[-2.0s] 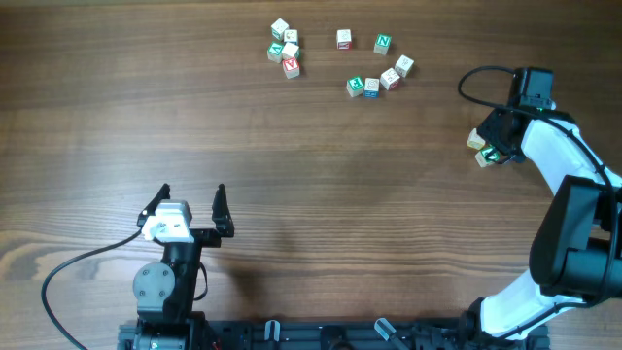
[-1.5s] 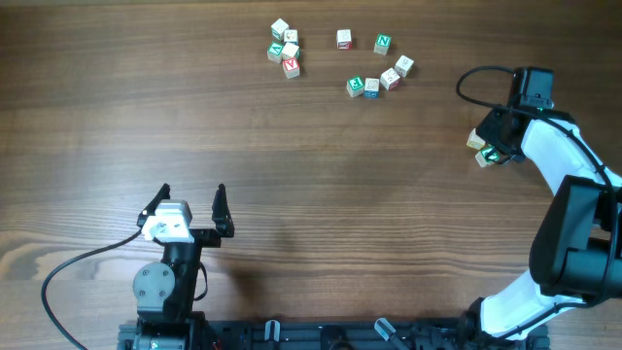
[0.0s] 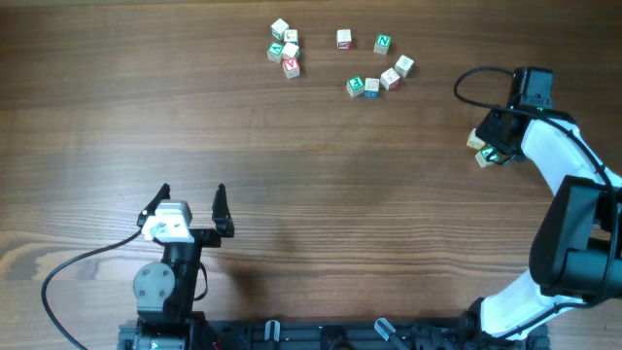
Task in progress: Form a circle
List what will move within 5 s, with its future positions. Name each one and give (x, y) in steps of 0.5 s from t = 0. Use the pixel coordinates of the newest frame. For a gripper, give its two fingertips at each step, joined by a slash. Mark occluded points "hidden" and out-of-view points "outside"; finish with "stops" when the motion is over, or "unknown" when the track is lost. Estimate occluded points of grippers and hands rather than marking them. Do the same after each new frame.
right gripper: (488, 131)/(505, 146) (488, 131)/(505, 146) (488, 131)/(505, 146) (488, 131)/(505, 146) (488, 128)/(505, 143) (488, 126)/(505, 141) (486, 126)/(503, 140) (485, 126)/(502, 140) (485, 127)/(502, 140) (485, 124)/(502, 137) (500, 123)/(514, 133)

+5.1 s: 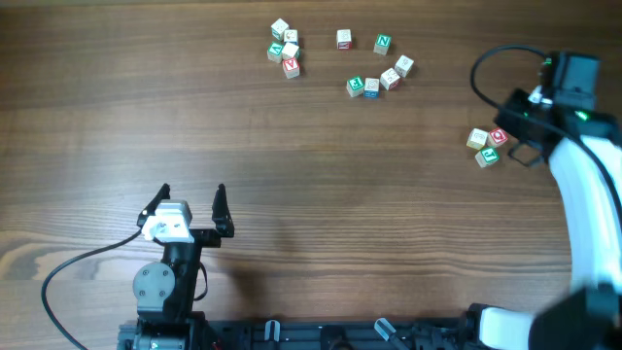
right gripper: (504, 122)/(517, 132) (481, 161)/(489, 168) (483, 168)/(488, 174) (485, 172)/(487, 176) (485, 163)/(488, 168) (486, 162)/(490, 166) (488, 161)/(492, 165) stops

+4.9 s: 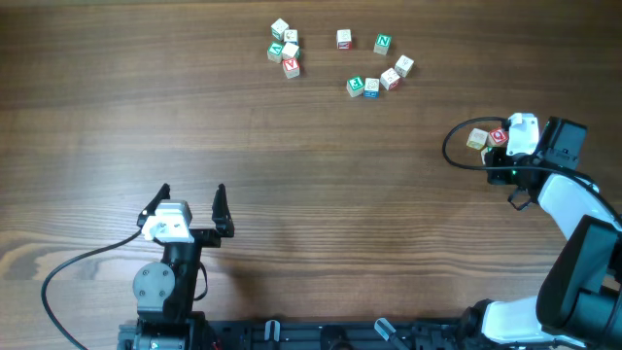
right gripper: (493, 161)/(497, 165) (493, 159)/(497, 163) (493, 158)/(497, 162) (493, 158)/(497, 162) (488, 158)/(498, 162) (486, 153)/(496, 157) (495, 167)/(499, 165) (505, 166)/(509, 162) (506, 163)/(510, 159) (504, 157)/(507, 153) (501, 151)/(505, 149)

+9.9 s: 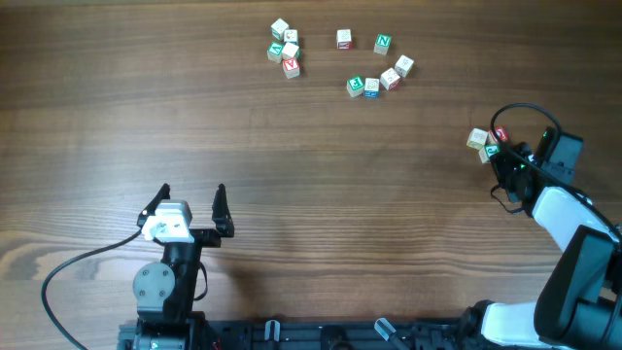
right gripper: (495, 159)/(499, 157) (495, 159)/(499, 157) (495, 159)/(499, 156) (503, 154)/(507, 150) (514, 148)/(518, 144) (522, 139)/(525, 134) (518, 122)/(521, 117) (513, 119)/(516, 115) (508, 123)/(511, 119) (506, 125)/(509, 121) (504, 126)/(507, 122)

